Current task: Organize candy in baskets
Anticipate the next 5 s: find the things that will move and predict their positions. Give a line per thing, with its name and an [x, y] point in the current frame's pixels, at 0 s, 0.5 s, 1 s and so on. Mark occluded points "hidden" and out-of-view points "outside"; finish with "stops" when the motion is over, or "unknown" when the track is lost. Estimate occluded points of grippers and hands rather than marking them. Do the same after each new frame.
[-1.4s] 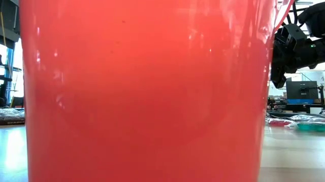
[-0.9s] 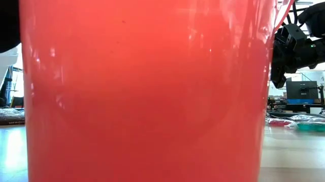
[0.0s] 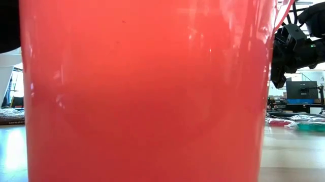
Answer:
white plastic basket: [5, 72] [4, 63] [2, 50] stops

